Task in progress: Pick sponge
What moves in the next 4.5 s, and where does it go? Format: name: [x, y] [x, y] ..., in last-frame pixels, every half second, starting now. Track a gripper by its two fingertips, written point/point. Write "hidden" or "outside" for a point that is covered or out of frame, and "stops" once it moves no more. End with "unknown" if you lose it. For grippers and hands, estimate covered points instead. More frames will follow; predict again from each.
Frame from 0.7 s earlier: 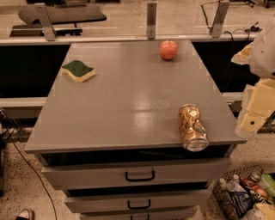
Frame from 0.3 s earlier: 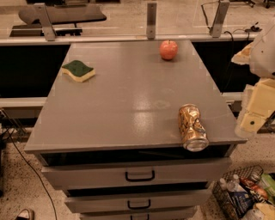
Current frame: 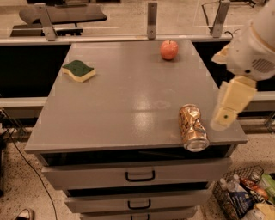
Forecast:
green and yellow sponge: [78, 71] [78, 71] [78, 71] [78, 71] [78, 71] [78, 71] [78, 71] [78, 70] [78, 68] [78, 62]
robot gripper: [218, 128]/[213, 123] [166, 115]/[161, 109] [144, 109]/[140, 103] [129, 104]/[126, 99] [98, 91]/[95, 87] [82, 84]/[80, 79] [75, 82]/[73, 77] [71, 80]/[70, 74] [72, 76]/[72, 70] [75, 70]/[75, 62]

